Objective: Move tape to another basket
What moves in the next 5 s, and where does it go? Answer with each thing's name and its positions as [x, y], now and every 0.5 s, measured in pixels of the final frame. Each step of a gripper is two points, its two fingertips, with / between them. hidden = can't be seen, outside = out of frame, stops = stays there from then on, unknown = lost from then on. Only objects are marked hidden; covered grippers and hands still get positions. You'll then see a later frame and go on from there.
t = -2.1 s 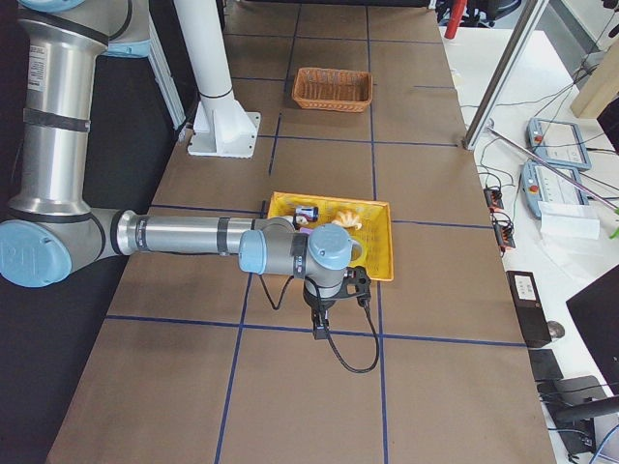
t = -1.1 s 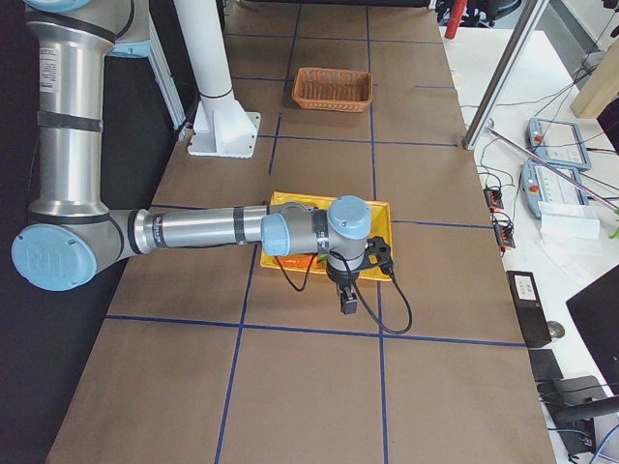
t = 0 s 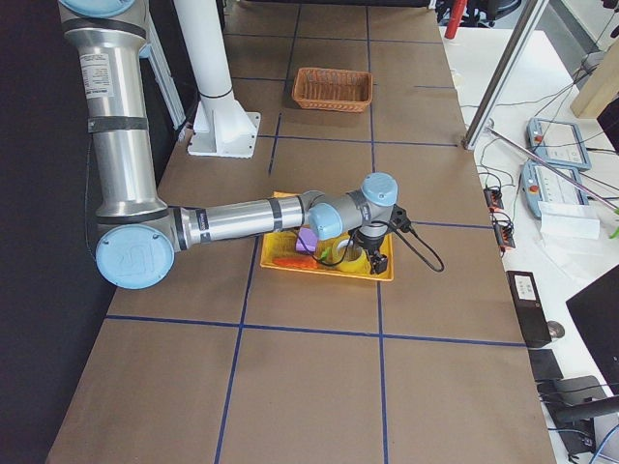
yellow tape roll: [349, 255] [349, 255] [349, 255] [349, 255] [349, 255] [354, 254] [364, 251] [373, 226] [382, 196] [382, 167] [368, 142]
robot's left gripper: outside/[333, 0] outside/[333, 0] outside/[333, 1] outside/[333, 1] outside/[333, 1] outside/[333, 1] outside/[333, 0] outside outside [366, 3]/[362, 10] [361, 22]/[360, 23]
robot's right gripper: [357, 249]/[373, 271] [355, 242]/[372, 263] [351, 246]/[367, 267] [351, 251]/[367, 272] [353, 257]/[363, 270] [356, 261]/[360, 265] [368, 258]/[371, 262] [378, 231]/[380, 236] [383, 202]/[384, 207] [383, 176]/[383, 181] [371, 153]/[371, 159]

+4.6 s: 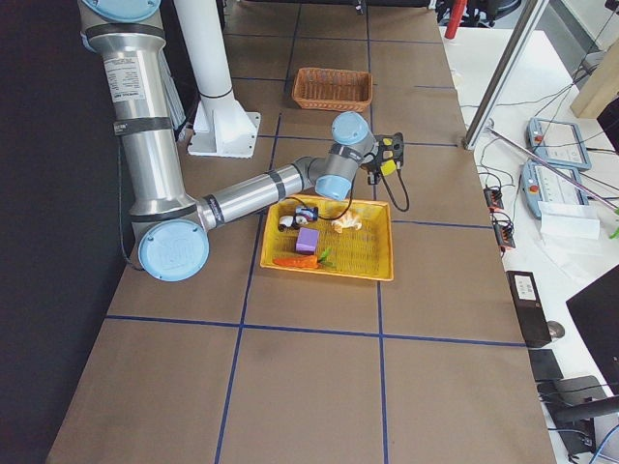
yellow tape roll: [381, 159] [363, 135] [345, 112] [327, 90] [309, 68] [294, 50] [288, 49] [285, 48] stops
robot's left gripper: [365, 9]/[362, 14] [358, 26]/[358, 25] [345, 37]/[344, 28] [330, 34]/[330, 18] [317, 32]/[319, 8] [301, 36]/[305, 9] [291, 38]/[295, 10] [287, 41]/[293, 13] [287, 40]/[293, 11] [287, 44]/[293, 15] [284, 44]/[288, 25]
robot's right gripper: [380, 169]/[380, 174] [367, 146]/[367, 152] [346, 125]/[347, 131] [318, 103]/[320, 108] [305, 72]/[306, 78] [295, 61]/[296, 66] [291, 60]/[292, 65] [289, 60]/[290, 65] stops

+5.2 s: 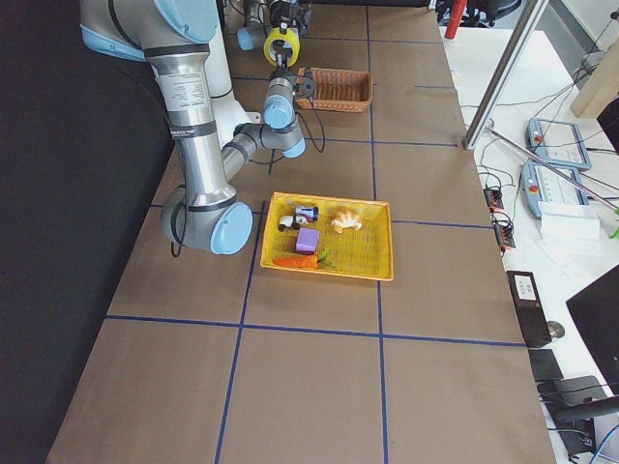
yellow tape roll: [281, 47] [279, 45] [277, 43] [284, 39] [295, 41] [310, 55] [325, 68] [331, 72] [334, 74] [332, 80] [331, 86]
robot's left gripper: [285, 41]/[287, 30] [284, 38]/[286, 31] [284, 34]/[285, 28] [285, 25]/[287, 18] [304, 31]/[305, 25] [320, 58]/[320, 54] [333, 74]/[334, 72] [337, 76]/[338, 77] [336, 83]/[337, 85] [333, 88]/[333, 93] [337, 59]/[331, 70]
robot's right gripper: [285, 59]/[286, 64] [285, 56]/[286, 68] [284, 50]/[288, 76] [281, 55]/[285, 81] [292, 66]/[295, 93] [328, 89]/[327, 118] [347, 120]/[345, 148] [354, 158]/[357, 183] [353, 200]/[364, 225] [347, 215]/[359, 241] [340, 225]/[353, 252]

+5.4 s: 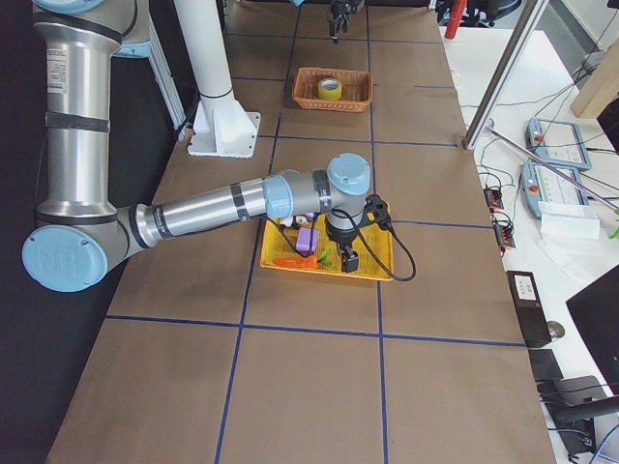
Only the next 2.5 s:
robot's left gripper: [347, 31]/[339, 41] outside/[350, 4] outside outside outside outside
robot's right gripper: [333, 242]/[345, 271] [326, 280]/[337, 313] [322, 288]/[332, 321] [322, 289]/[331, 322] stops

